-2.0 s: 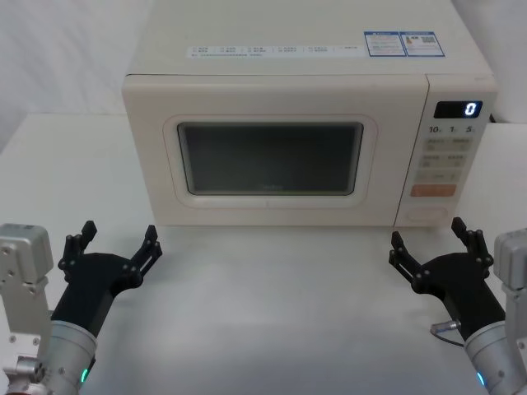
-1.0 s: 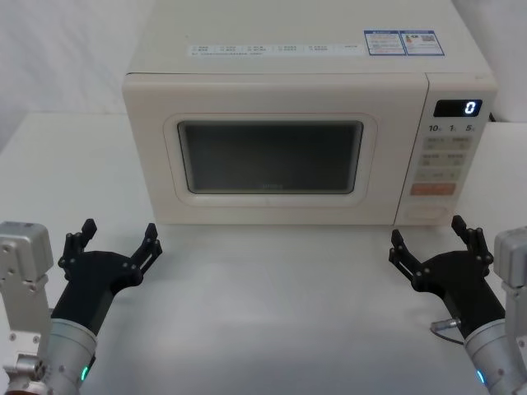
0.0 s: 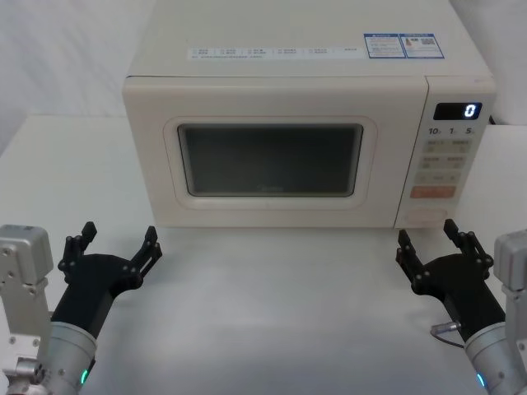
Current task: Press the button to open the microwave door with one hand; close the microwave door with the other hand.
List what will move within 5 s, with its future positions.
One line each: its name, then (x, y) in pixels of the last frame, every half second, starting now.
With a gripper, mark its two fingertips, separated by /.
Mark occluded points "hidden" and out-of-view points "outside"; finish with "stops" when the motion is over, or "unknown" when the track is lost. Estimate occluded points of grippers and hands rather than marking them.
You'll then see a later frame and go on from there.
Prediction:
right gripper: (403, 230)/(448, 221) (417, 229)/(436, 225) (424, 229)/(432, 227) (429, 227)/(435, 226) (434, 224)/(439, 223) (438, 221)/(444, 220) (433, 222)/(438, 221) (422, 220)/(428, 219) (422, 216)/(428, 215) (428, 213)/(434, 213) (430, 211)/(436, 210)

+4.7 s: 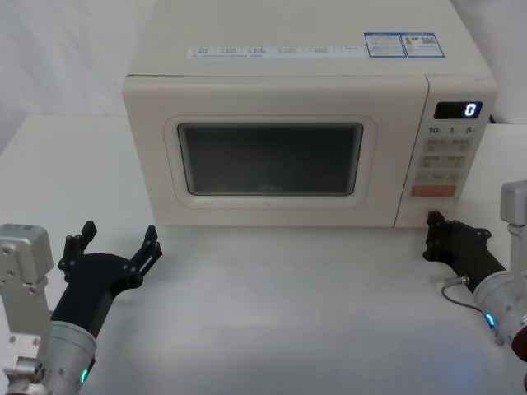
cream microwave door: (275, 151) (275, 151) (275, 151) (266, 183) (234, 219) (182, 245) (165, 247) stops
right gripper: (431, 212)/(436, 211) (429, 210)/(435, 209) (428, 207)/(434, 206) (423, 207)/(428, 205) (424, 207)/(430, 206) (432, 215)/(437, 214) (447, 220)/(453, 219) (482, 203)/(487, 202) (514, 176)/(520, 175) (520, 172)/(525, 171) (516, 171)/(525, 169)

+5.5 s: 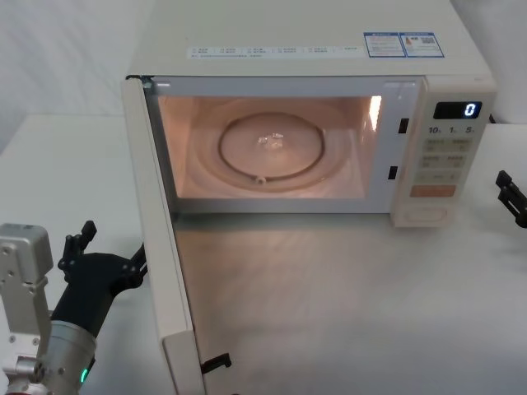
left gripper: (91, 222)/(152, 226) (91, 222)/(152, 226) (91, 222)/(152, 226) (91, 222)/(152, 226) (94, 222)/(148, 226) (103, 222)/(138, 225) (115, 225)/(124, 226) (117, 225)/(123, 226) (100, 214)/(108, 216) (75, 196)/(84, 200) (99, 201)/(108, 206)

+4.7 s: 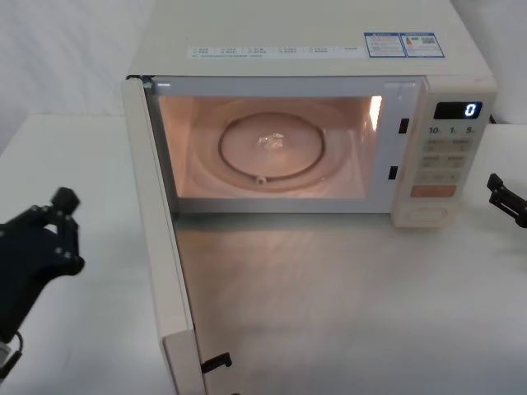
cream microwave door: (165, 247) (165, 247) (219, 226) (261, 200) (275, 177) (276, 170) (276, 163) (275, 157) (273, 152) stops
left gripper: (63, 188)/(73, 193) (123, 210)/(131, 216) (189, 183)/(195, 189) (257, 160)/(262, 166) (315, 145)/(319, 151) (352, 133)/(357, 139) (389, 122)/(394, 127) (388, 111)/(392, 115) (377, 99)/(382, 102) (360, 98)/(365, 101) (333, 114)/(338, 117)

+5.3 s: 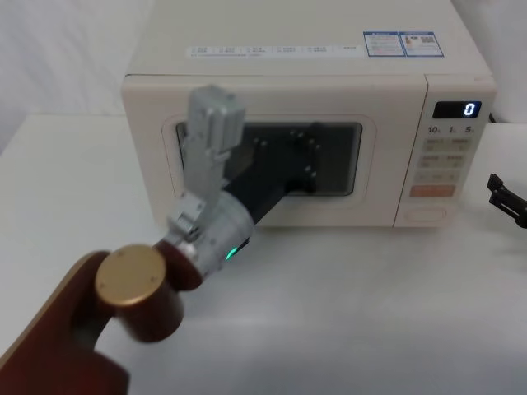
left gripper: (316, 123)/(322, 127) (208, 140)/(215, 142) (108, 159)/(114, 160) (72, 187)/(79, 187) (88, 201)/(95, 201) (105, 214)/(110, 214) (101, 211)/(113, 211) (97, 210)/(116, 210) (90, 210)/(123, 211) (83, 211)/(129, 211) (77, 211)/(136, 212)

